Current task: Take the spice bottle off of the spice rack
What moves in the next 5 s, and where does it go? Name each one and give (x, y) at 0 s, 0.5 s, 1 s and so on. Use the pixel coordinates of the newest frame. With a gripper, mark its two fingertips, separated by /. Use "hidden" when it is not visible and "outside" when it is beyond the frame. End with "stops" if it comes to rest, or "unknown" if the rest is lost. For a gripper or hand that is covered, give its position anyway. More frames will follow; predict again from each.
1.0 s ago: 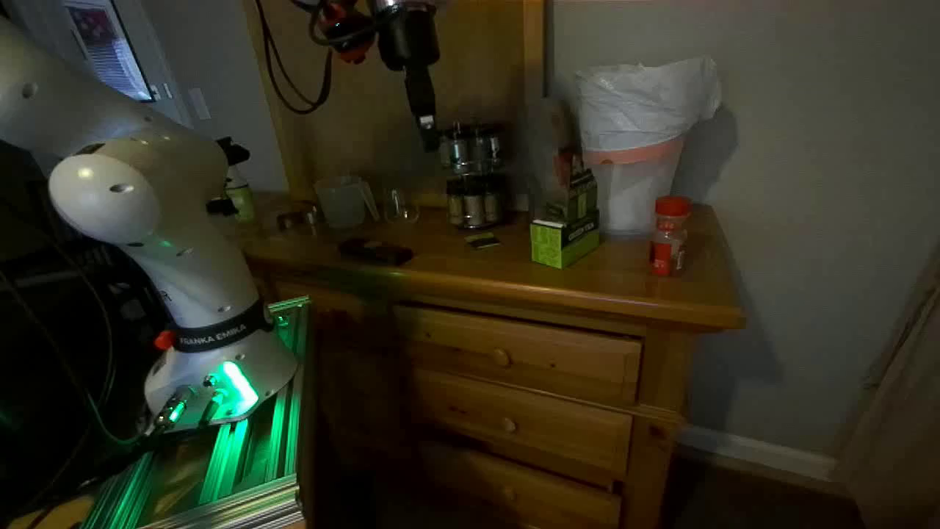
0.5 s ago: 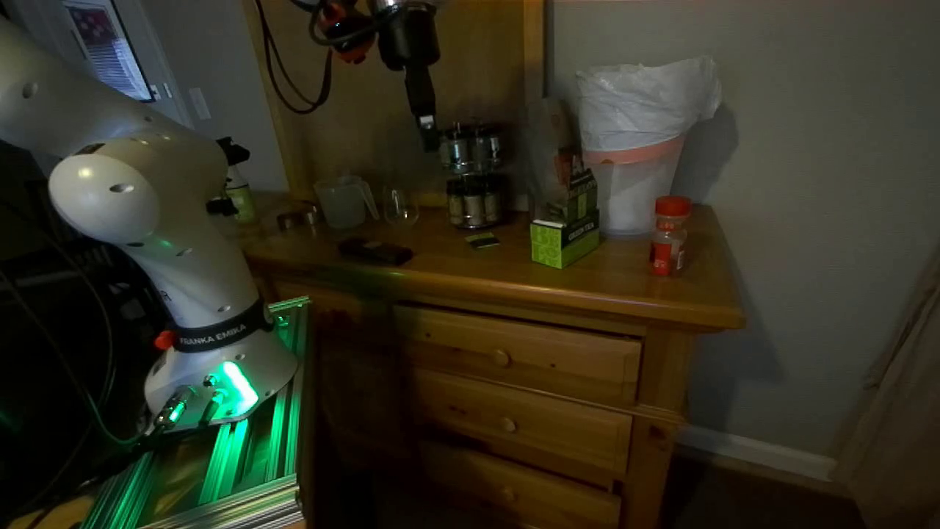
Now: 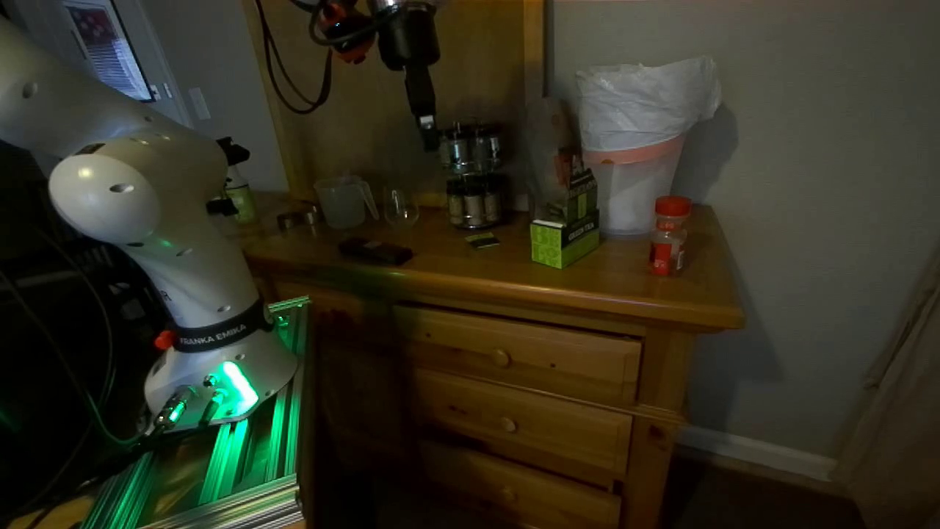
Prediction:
black robot gripper: (430, 150)/(435, 143) (436, 130)/(447, 121) (432, 97)/(453, 85) (425, 96)/(452, 85) (418, 121)/(449, 113) (423, 134)/(452, 127) (435, 140)/(459, 131) (445, 140)/(463, 133) (451, 137)/(464, 131) (450, 130)/(463, 124) (450, 144)/(462, 138)

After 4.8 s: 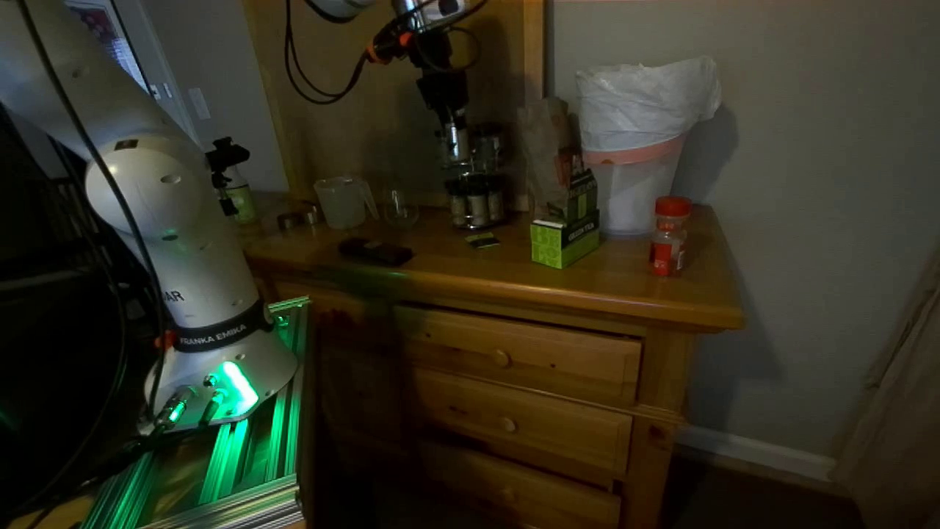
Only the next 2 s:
glass spice bottle with dark cap: (457, 140) (456, 181) (456, 218) (462, 229) (468, 241)
black robot gripper: (449, 126)/(463, 121) (452, 170)/(461, 163) (455, 209)/(460, 201) (460, 220)/(466, 213) (466, 232)/(472, 225)

